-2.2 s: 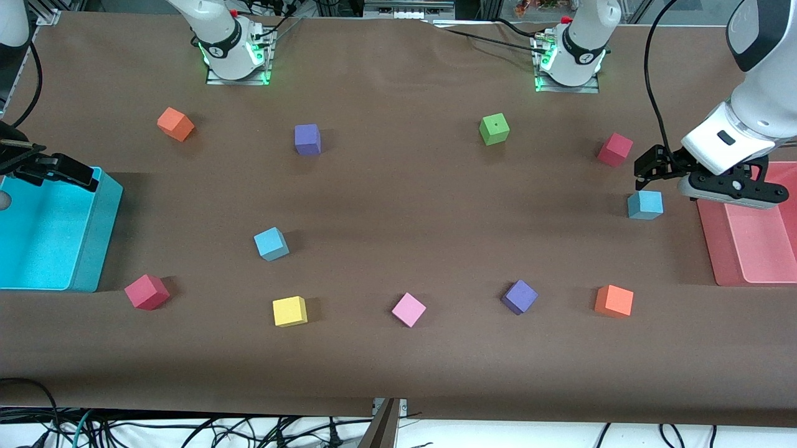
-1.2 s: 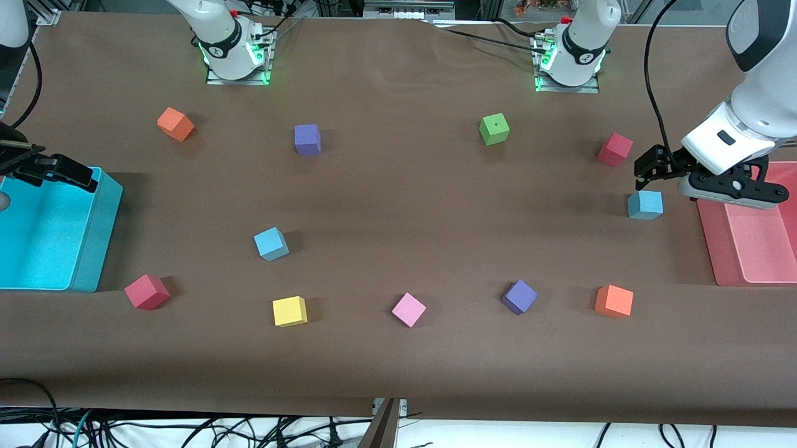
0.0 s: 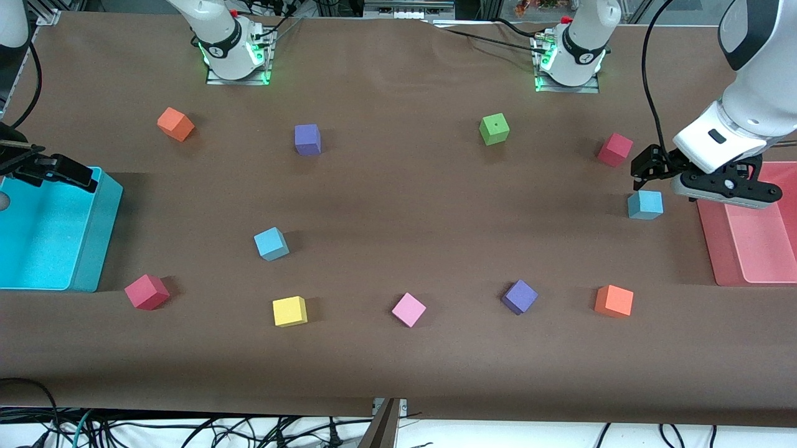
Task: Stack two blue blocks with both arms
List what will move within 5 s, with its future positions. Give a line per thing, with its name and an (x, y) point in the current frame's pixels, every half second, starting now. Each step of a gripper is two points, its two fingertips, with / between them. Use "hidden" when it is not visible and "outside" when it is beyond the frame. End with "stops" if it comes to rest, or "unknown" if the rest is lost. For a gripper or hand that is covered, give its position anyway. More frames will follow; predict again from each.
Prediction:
light blue block: (271, 244) (271, 244) (271, 244) (271, 244) (271, 244) (273, 245) (276, 246) (281, 247) (310, 245) (371, 230) (411, 211)
robot's right gripper: (43, 182)/(92, 188) (43, 182)/(92, 188) (49, 184)/(98, 189) (149, 222)/(189, 222) (217, 250)/(252, 240) (244, 256)/(276, 242) (256, 253)/(286, 238) (264, 248)/(283, 239) (298, 246)/(317, 241) (365, 225)/(385, 224) (402, 210)/(422, 211)

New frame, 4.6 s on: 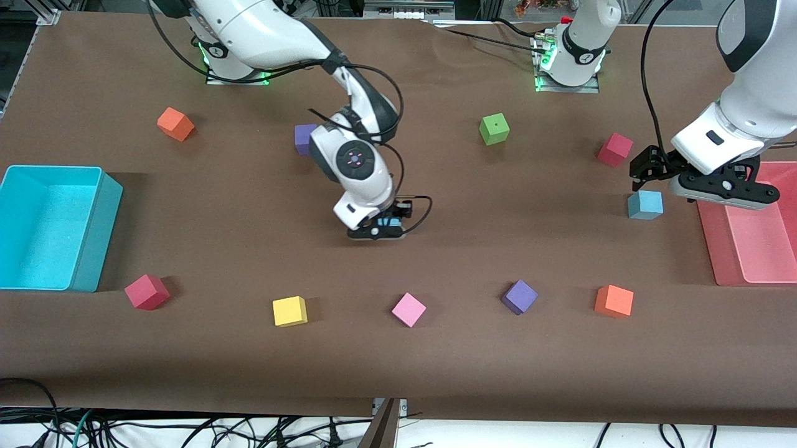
light blue block: (389, 224) (419, 206) (424, 201) stops
robot's left gripper: (636, 187)/(686, 196) (636, 187)/(686, 196) (637, 187)/(688, 197) (646, 192)/(696, 200) (645, 187)/(694, 194) (657, 195)/(701, 202) (663, 194)/(702, 201) (646, 189)/(681, 194) (638, 197)/(672, 203) stops
robot's right gripper: (380, 219)/(400, 219) (408, 205)/(427, 206) (418, 196)/(438, 197) (400, 203)/(433, 199) (350, 238)/(381, 217) (331, 255)/(349, 224) (355, 254)/(366, 223) (375, 245)/(379, 212) (394, 237)/(397, 205) (403, 232)/(404, 200) (410, 226)/(411, 194)

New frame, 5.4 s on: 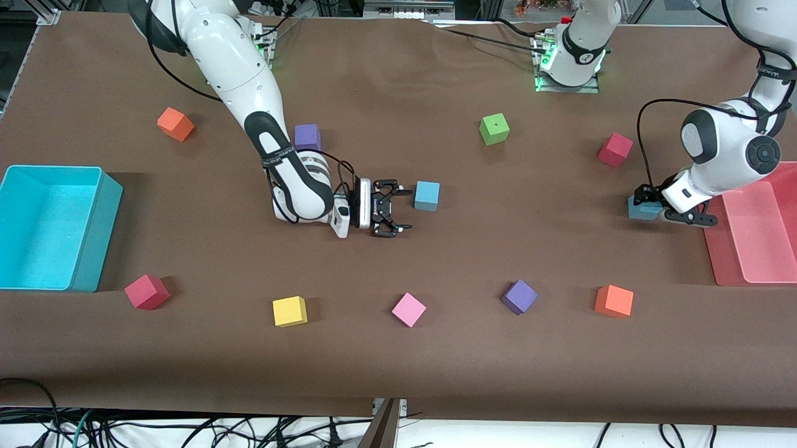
light blue block: (645, 204) (656, 205) (631, 193) (574, 190) (516, 186) (461, 183) (440, 183) (432, 184) stops
robot's left gripper: (636, 202)/(656, 205) (648, 203)/(668, 206) (625, 189)/(647, 192) (551, 179)/(573, 177) (487, 182)/(507, 177) (449, 178)/(469, 172) (432, 179)/(451, 172) (421, 181)/(439, 174) (419, 182)/(437, 176) (416, 183)/(441, 174) (419, 187)/(449, 176)

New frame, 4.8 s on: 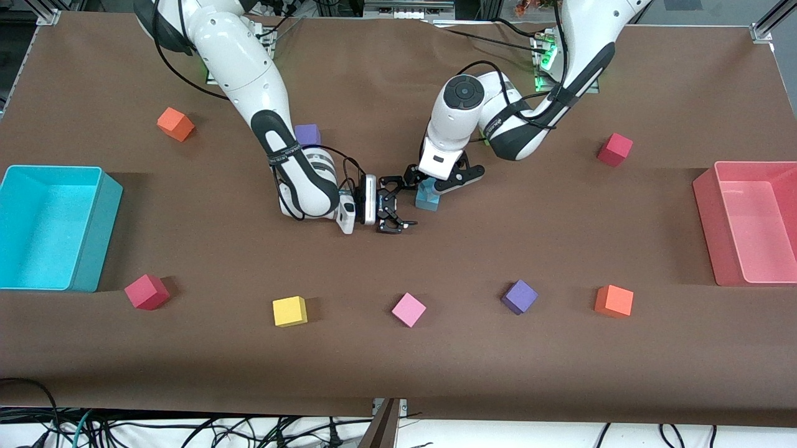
robot's left gripper: (414, 185)/(444, 174) (434, 191)/(468, 183) (500, 205)/(537, 210) (569, 203)/(609, 211) (601, 191)/(645, 197) (627, 175)/(675, 178) (660, 162)/(711, 163) (666, 155)/(717, 154) (663, 153)/(713, 153) stops
robot's right gripper: (416, 221)/(417, 190) (412, 226)/(414, 195) (414, 227)/(417, 196) (409, 224)/(411, 192) (387, 222)/(389, 188) (326, 226)/(339, 189) (255, 251)/(285, 220) (160, 271)/(197, 249) (56, 245)/(104, 227) (73, 194)/(120, 191) (60, 190)/(106, 188)

